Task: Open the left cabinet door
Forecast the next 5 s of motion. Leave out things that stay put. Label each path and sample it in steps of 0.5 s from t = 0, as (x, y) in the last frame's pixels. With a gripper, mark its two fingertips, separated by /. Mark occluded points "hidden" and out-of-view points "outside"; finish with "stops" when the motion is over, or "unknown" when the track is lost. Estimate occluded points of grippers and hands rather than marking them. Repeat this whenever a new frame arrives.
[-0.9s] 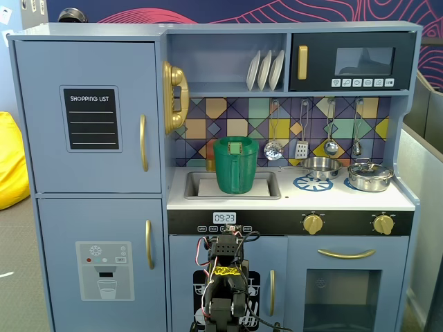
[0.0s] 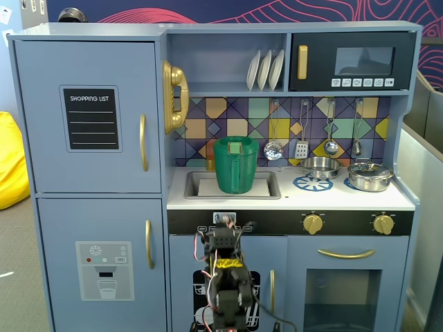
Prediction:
blue door with shopping list: (91, 118) (91, 118) (91, 118) (89, 120) (86, 123) (84, 124) (84, 124) (80, 125) (70, 129) (60, 133) (56, 134)
gripper: (232, 286)/(232, 286) (187, 190)/(185, 190) (164, 155)/(156, 157) (159, 145)/(146, 148) (132, 145)/(121, 149) (108, 153)/(99, 160) (156, 147)/(145, 152) (169, 155)/(160, 159) (127, 156)/(119, 162) (104, 164)/(98, 170) (186, 193)/(180, 195)

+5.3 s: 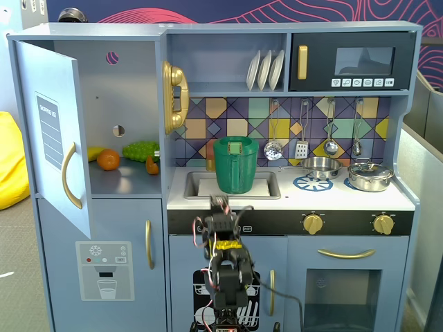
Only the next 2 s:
gripper: (224, 250)/(218, 251) (231, 295)/(225, 294) (234, 295)/(234, 295) stops

